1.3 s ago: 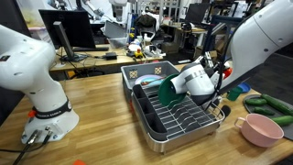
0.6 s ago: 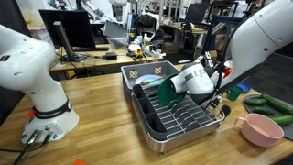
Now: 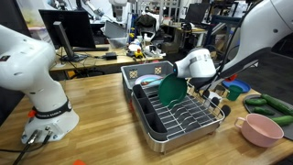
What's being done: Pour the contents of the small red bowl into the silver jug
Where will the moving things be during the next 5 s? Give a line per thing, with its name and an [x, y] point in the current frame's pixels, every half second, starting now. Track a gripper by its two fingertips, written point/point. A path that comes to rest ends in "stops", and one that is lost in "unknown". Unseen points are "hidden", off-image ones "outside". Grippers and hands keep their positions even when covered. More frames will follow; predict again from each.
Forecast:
small red bowl: [228, 75] [222, 75] [218, 74] [217, 71] [217, 71] [222, 81] [227, 92] [232, 102] [227, 105] stops
dark green plate: [173, 90] [179, 104] [182, 113] stops
gripper: [232, 66]/[232, 67] [231, 66]/[230, 67] [227, 70]/[226, 71] [224, 69]/[223, 69] [226, 71]/[225, 71] [239, 82]/[238, 82] [248, 99]/[246, 98] [243, 108]/[242, 107] [236, 109]/[235, 108] [239, 112]/[232, 108] [248, 104]/[233, 96]

